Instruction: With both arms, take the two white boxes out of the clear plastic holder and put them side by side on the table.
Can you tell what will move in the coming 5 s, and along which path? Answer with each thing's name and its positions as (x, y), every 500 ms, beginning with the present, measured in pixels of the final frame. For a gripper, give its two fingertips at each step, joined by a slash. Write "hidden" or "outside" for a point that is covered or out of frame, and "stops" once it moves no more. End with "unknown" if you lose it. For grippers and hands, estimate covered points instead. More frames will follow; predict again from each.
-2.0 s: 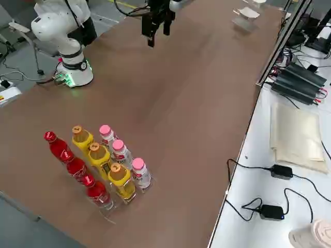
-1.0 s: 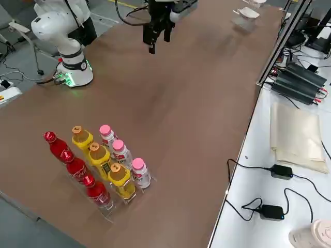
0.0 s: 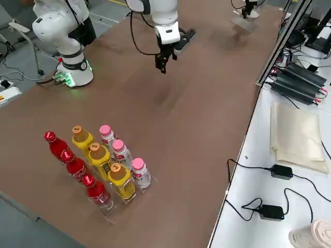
white box: (249, 13) (244, 15) (240, 17) (232, 22) (211, 36) (189, 51) (181, 56) (178, 58) stops
robot's left gripper: (244, 17)/(248, 14) (244, 16)/(246, 14) (244, 17)/(244, 17) (231, 22)/(231, 21) (203, 35)/(203, 35) (187, 51)/(187, 51) (180, 53)/(182, 51) (214, 32)/(214, 26) (233, 10)/(235, 2) (246, 1)/outside outside
robot's right gripper: (164, 72)/(175, 60) (180, 59)/(190, 48) (182, 60)/(193, 51) (182, 60)/(193, 52) (182, 62)/(193, 54) (182, 62)/(193, 54) (182, 62)/(193, 54) (182, 62)/(193, 54) (183, 64)/(193, 56) (178, 69)/(187, 60) (176, 66)/(184, 58)

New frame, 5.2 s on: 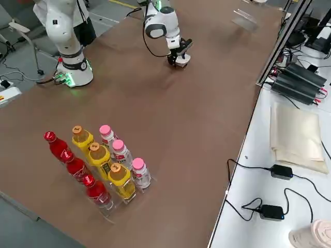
white box: (178, 59) (179, 59) (179, 59) (181, 61) (185, 64) (191, 64) (197, 68) (201, 75) (202, 84) (203, 94) (203, 96)
white box: (258, 1) (258, 1) hidden hidden (228, 9) (205, 26) (189, 44) (180, 55) hidden hidden hidden
robot's left gripper: outside (251, 2)/(254, 0) (252, 1)/(253, 1) (240, 2)/(240, 2) (223, 10)/(223, 10) (202, 23)/(202, 23) (183, 47)/(183, 47) (184, 47)/(187, 44) (225, 9)/(224, 4) outside outside
robot's right gripper: (176, 67)/(184, 59) (177, 67)/(182, 61) (178, 66)/(181, 62) (179, 65)/(180, 64) (182, 68)/(182, 68) (186, 66)/(186, 66) (188, 71)/(188, 71) (194, 78)/(195, 78) (193, 95)/(194, 95) stops

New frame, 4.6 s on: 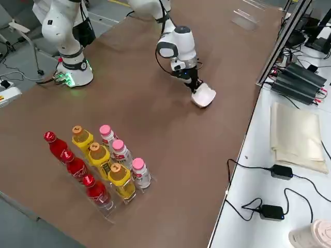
white box: hidden hidden hidden (181, 59) (181, 59) (181, 59) (181, 59) (181, 59) (181, 59) (181, 61) (187, 65)
robot's right gripper: (194, 92)/(195, 93) (192, 92)/(196, 94) (188, 84)/(199, 86) (186, 71)/(200, 68) (188, 64)/(197, 56) (184, 65)/(189, 56) (183, 65)/(188, 56) (182, 67)/(185, 60) (182, 67)/(184, 63) (183, 65)/(184, 65) (189, 64)/(189, 64)

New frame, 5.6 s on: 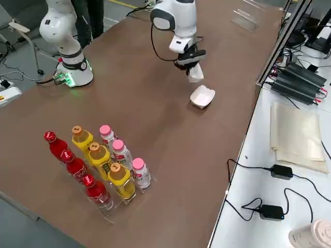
white box: (194, 72) (189, 98) (188, 108) (188, 115) (188, 116) stops
robot's right gripper: (188, 74)/(188, 74) (180, 100)/(181, 100) (179, 116)/(179, 116) (181, 114)/(182, 114) (181, 112)/(181, 112) (179, 113)/(182, 114) (180, 108)/(186, 109) (174, 87)/(187, 88) (172, 78)/(188, 73) (178, 70)/(190, 60) (177, 62)/(188, 50)

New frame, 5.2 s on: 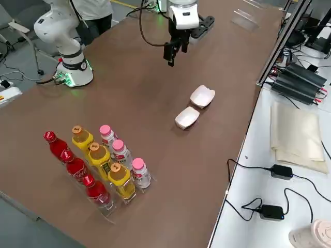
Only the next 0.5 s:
robot's right gripper: (171, 65)/(183, 52) (169, 55)/(181, 43)

